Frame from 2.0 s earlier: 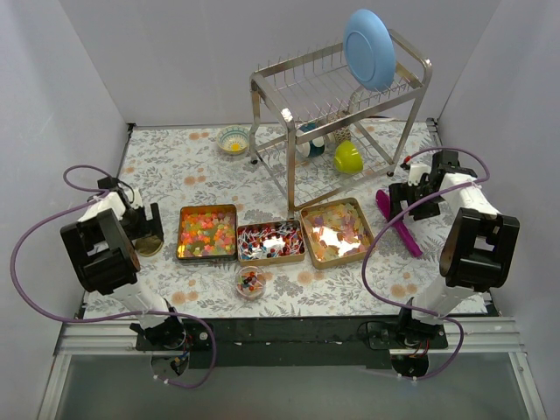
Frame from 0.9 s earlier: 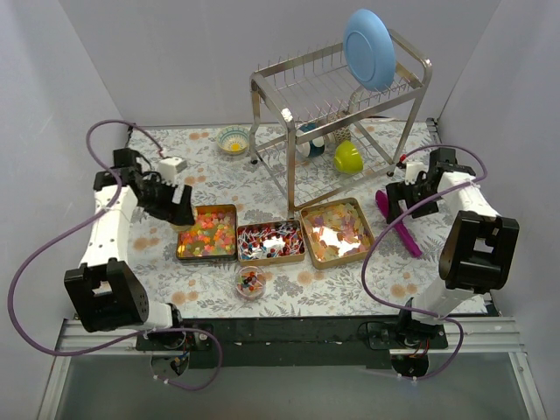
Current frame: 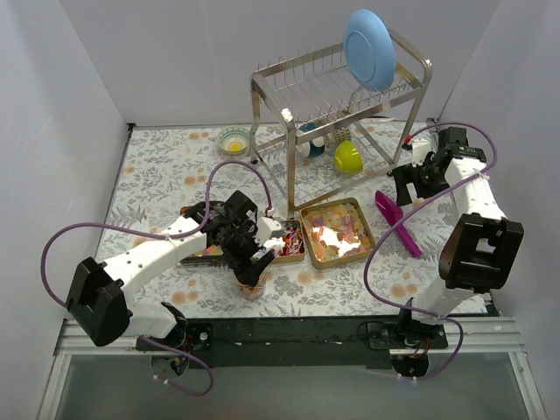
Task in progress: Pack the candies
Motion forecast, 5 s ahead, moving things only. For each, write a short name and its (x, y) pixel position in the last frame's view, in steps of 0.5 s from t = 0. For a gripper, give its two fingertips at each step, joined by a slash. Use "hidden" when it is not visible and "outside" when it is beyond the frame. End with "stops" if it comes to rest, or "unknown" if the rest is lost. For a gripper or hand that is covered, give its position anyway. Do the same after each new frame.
round gold lid: (250, 272) (251, 275) (252, 276) (252, 276) (252, 276) (252, 276) (252, 276) (255, 276) (272, 275) (282, 273) (285, 273)
clear candy jar: (250, 282) (250, 282) (250, 282) (250, 282) (252, 281) (252, 281) (252, 281) (255, 281) (272, 279) (282, 278) (285, 277)
robot's left gripper: (242, 263)/(255, 284) (242, 264)/(256, 286) (244, 266)/(257, 289) (244, 266)/(260, 291) (247, 257)/(264, 284) (221, 233)/(246, 229) (226, 260)/(228, 259) (238, 281)/(239, 280) (258, 283)/(259, 282) (274, 281)/(275, 281) (259, 276)/(276, 274)
robot's right gripper: (399, 204)/(424, 196) (397, 207)/(422, 199) (396, 208)/(421, 201) (396, 209)/(421, 201) (399, 205)/(424, 196) (404, 209)/(429, 199) (411, 196)/(436, 184) (410, 195)/(435, 183) (407, 194)/(432, 183) (405, 200)/(429, 190) (406, 201)/(430, 189)

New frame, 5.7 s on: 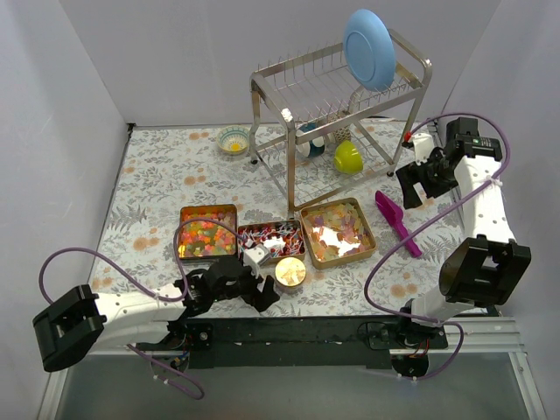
round gold lid: (291, 271) (292, 271) (297, 272) (305, 274) (312, 276) (314, 276) (315, 276) (317, 276) stops
clear candy jar: (291, 276) (292, 276) (297, 277) (305, 279) (311, 280) (313, 280) (315, 280) (316, 280) stops
robot's left gripper: (264, 279)/(280, 296) (276, 273)/(288, 295) (284, 273)/(294, 298) (298, 271)/(307, 297) (303, 273)/(312, 299) (303, 273)/(312, 299) (303, 273)/(311, 299) (303, 273)/(312, 300) (309, 273)/(317, 301) stops
robot's right gripper: (406, 206)/(430, 193) (395, 218)/(416, 201) (344, 237)/(350, 210) (316, 271)/(311, 243) (316, 287)/(310, 260) (319, 290)/(314, 262) (326, 291)/(320, 262) (342, 288)/(339, 260) (321, 261)/(320, 243) (318, 278)/(314, 262) (312, 284)/(307, 268)

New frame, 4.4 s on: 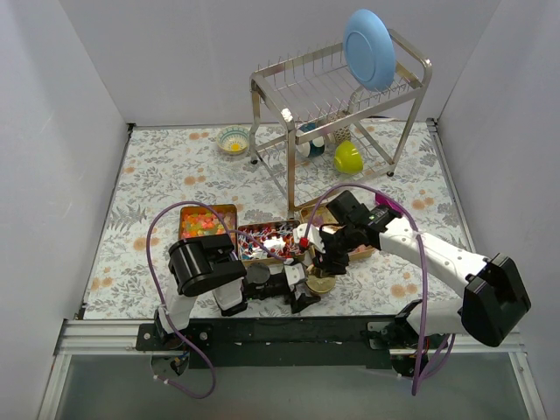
robot's right gripper: (320, 276)/(317, 259) (314, 284)/(309, 268) (312, 285)/(307, 270) (324, 271)/(322, 246) (323, 279)/(315, 255) (329, 286)/(319, 263) (333, 289)/(323, 263) (361, 312)/(351, 288) (346, 281)/(336, 252) (334, 290)/(318, 264) (343, 296)/(327, 269)

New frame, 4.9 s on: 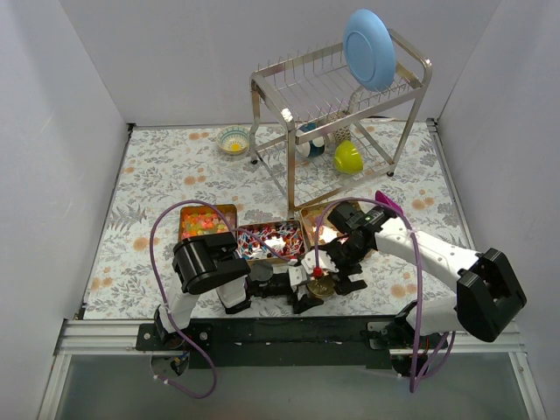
robot's right gripper: (343, 295)/(326, 269) (358, 303)/(344, 276) (333, 288)/(321, 261) (336, 294)/(321, 268) (362, 309)/(348, 282) (332, 284)/(321, 257) (334, 292)/(318, 268) (360, 309)/(345, 284) (328, 283)/(315, 258) (334, 293)/(320, 269) (359, 308)/(347, 282)

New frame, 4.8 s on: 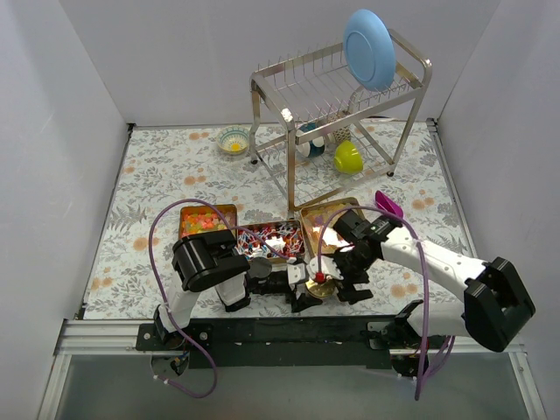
robot's right gripper: (349, 303)/(336, 278) (330, 275)/(322, 249) (320, 291)/(308, 266) (322, 294)/(310, 268) (328, 293)/(317, 266) (341, 297)/(331, 270) (338, 286)/(330, 261) (326, 287)/(315, 262) (331, 291)/(319, 266) (337, 293)/(324, 266) (343, 295)/(330, 269)

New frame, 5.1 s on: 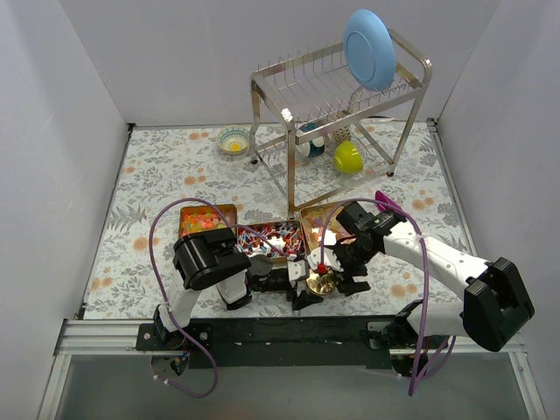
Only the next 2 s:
robot's left gripper: (316, 273)/(321, 299) (317, 273)/(321, 299) (315, 278)/(319, 309) (295, 268)/(305, 298) (242, 212)/(267, 235)
robot's right gripper: (345, 296)/(332, 271) (356, 310)/(344, 286) (346, 291)/(336, 266) (341, 258)/(341, 231) (389, 214)/(416, 205)

